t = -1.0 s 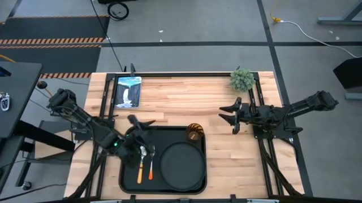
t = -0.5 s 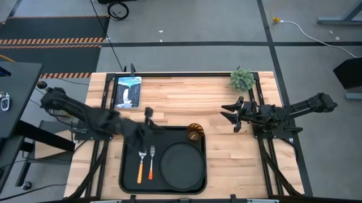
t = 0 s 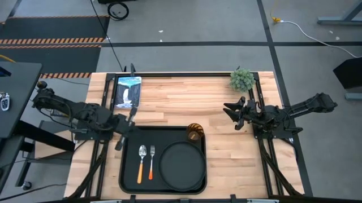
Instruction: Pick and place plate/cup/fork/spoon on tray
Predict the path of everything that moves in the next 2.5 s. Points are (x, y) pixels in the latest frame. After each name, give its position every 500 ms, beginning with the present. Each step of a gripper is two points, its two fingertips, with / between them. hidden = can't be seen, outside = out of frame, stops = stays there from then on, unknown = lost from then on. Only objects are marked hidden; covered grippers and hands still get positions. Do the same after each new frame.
left gripper: (141, 130)/(139, 134) (133, 126)/(131, 127) (127, 131)/(126, 133) (124, 135)/(122, 137) stops

